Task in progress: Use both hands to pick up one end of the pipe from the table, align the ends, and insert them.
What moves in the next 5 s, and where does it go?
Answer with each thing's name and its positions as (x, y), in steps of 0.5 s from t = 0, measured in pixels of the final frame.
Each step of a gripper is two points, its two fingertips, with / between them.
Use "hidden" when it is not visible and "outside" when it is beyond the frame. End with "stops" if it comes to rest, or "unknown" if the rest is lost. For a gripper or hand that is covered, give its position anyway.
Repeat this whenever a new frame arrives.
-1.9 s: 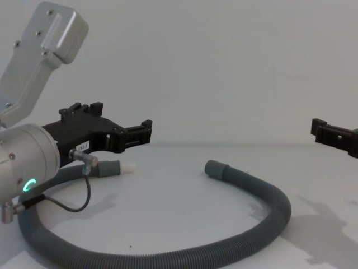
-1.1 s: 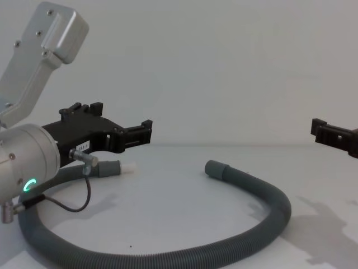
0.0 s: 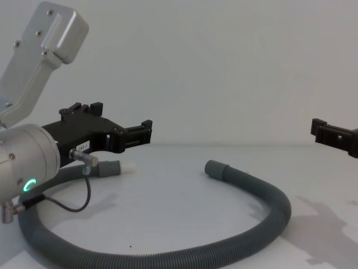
robot's left gripper: (103, 105)/(150, 124) (106, 107)/(152, 125) (96, 117)/(143, 130) (67, 127)/(115, 137) (36, 135)/(87, 143) (19, 149)/(69, 155) (17, 163)/(66, 167) (20, 164)/(66, 170) (32, 154)/(74, 164) (32, 163)/(72, 173) (41, 161)/(78, 172)

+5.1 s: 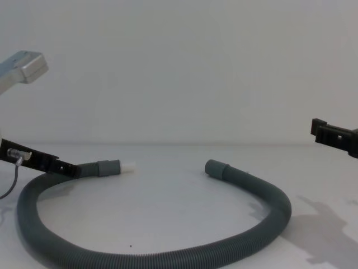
robot's left gripper: (42, 160)/(79, 171) (45, 164)/(81, 175) (44, 169)/(80, 178) (46, 169)/(79, 178) (54, 171)/(71, 176) (57, 172)/(67, 175) stops
robot's right gripper: (311, 123)/outside (311, 123)/outside (311, 123)/outside (311, 123)/outside (311, 123)/outside (311, 123)/outside (311, 123)/outside (303, 119)/(353, 108) (270, 114)/(314, 93) (246, 119)/(286, 96) (236, 137)/(274, 119)

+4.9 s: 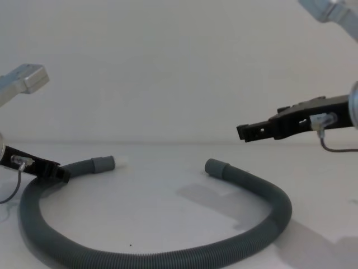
robot's left gripper: (57, 172)/(67, 175) (57, 172)/(67, 175) (57, 172)/(67, 175) (57, 172)/(67, 175) (57, 172)/(67, 175) (57, 172)/(67, 175) (57, 172)/(67, 175) (57, 172)/(67, 175) (57, 172)/(67, 175) (58, 171)/(69, 174) (63, 166)/(72, 169)
robot's right gripper: (238, 132)/(276, 112) (226, 155)/(265, 139) (223, 167)/(261, 149) (225, 178)/(262, 159) (227, 184)/(264, 169) (228, 185)/(266, 175) (235, 185)/(260, 179) (244, 183)/(254, 181) (244, 183)/(254, 181) (240, 181)/(249, 178) (231, 171)/(240, 169)

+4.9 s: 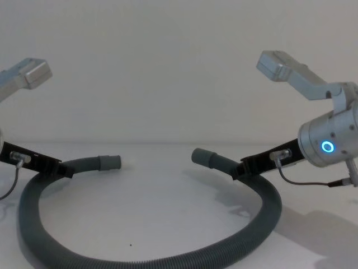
gray corrugated hose: (150, 217) (149, 219) (148, 225) (144, 230) (141, 232) (140, 233) (140, 235) (142, 237) (143, 240) (143, 243) (141, 245)
robot's left gripper: (62, 167)/(71, 171) (69, 161)/(78, 165) (80, 160)/(88, 165) (83, 168)/(90, 172) (82, 167)/(88, 172) (78, 169)/(84, 174) (72, 170)/(78, 175) (74, 172)/(79, 177) (78, 178)/(83, 184) (71, 178)/(76, 183) (66, 178)/(71, 183)
robot's right gripper: (232, 173)/(241, 170) (225, 170)/(233, 167) (218, 180)/(226, 176) (212, 189)/(219, 186) (214, 190)/(221, 187) (218, 190)/(225, 186) (215, 191)/(221, 188) (213, 190)/(219, 186) (212, 192)/(217, 188) (216, 199)/(221, 195) (219, 201)/(224, 197)

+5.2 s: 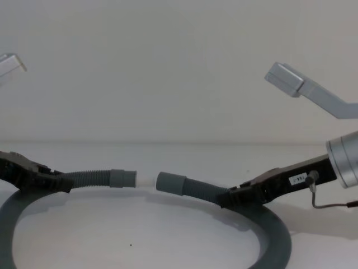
gray corrugated hose: (140, 245) (139, 245) (137, 245) (137, 246) (137, 247) (137, 249) (138, 252) stops
robot's left gripper: (67, 179)/(72, 184) (70, 179)/(74, 185) (72, 180)/(76, 185) (70, 179)/(74, 185) (65, 182)/(69, 188) (66, 187)/(69, 193) (65, 190)/(68, 196) (60, 188)/(63, 194) (59, 187)/(61, 193) (61, 185)/(63, 191) (63, 184)/(65, 190)
robot's right gripper: (218, 201)/(223, 197) (214, 200)/(219, 196) (212, 200)/(217, 196) (212, 200)/(217, 196) (214, 200)/(218, 195) (215, 198)/(219, 194) (218, 201)/(221, 196) (223, 208)/(226, 202) (225, 210)/(228, 204) (224, 211)/(227, 205) (222, 211)/(225, 205)

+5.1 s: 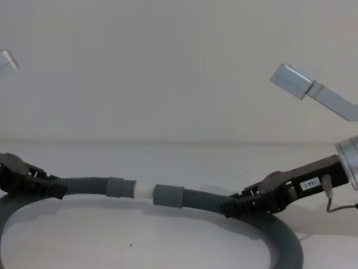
gray corrugated hose: (138, 254) (135, 253) (134, 252) (133, 251) (132, 250) stops
robot's right gripper: (222, 211)/(225, 205) (220, 209)/(223, 204) (218, 209)/(221, 204) (218, 207)/(221, 203) (217, 204)/(221, 200) (217, 201)/(221, 197) (218, 200)/(222, 196) (217, 200)/(221, 196) (214, 200)/(217, 195) (209, 199)/(212, 194) (205, 198)/(208, 192)

